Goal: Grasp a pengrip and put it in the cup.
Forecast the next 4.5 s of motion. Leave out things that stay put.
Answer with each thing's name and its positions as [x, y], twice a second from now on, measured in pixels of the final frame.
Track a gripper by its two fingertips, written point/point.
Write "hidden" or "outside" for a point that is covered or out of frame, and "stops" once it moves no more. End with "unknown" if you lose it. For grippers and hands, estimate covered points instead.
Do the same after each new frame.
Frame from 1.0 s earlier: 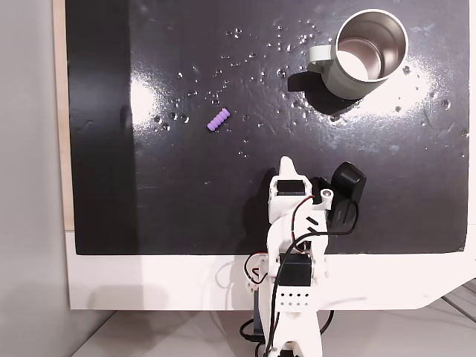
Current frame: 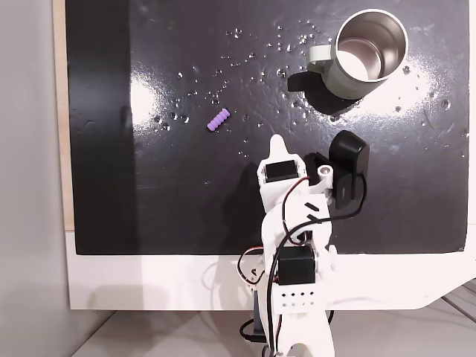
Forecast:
purple pen grip: [218, 120] [218, 120] hidden hidden hidden hidden hidden hidden [387, 42] [384, 42]
gripper: [278, 141]/[278, 141] [253, 117]/[253, 117] [236, 111]/[235, 105] [228, 122]/[221, 104] [226, 129]/[218, 112] [223, 130]/[223, 130] [238, 114]/[238, 114] [317, 90]/[317, 90] [380, 61]/[380, 61] [385, 48]/[385, 48]

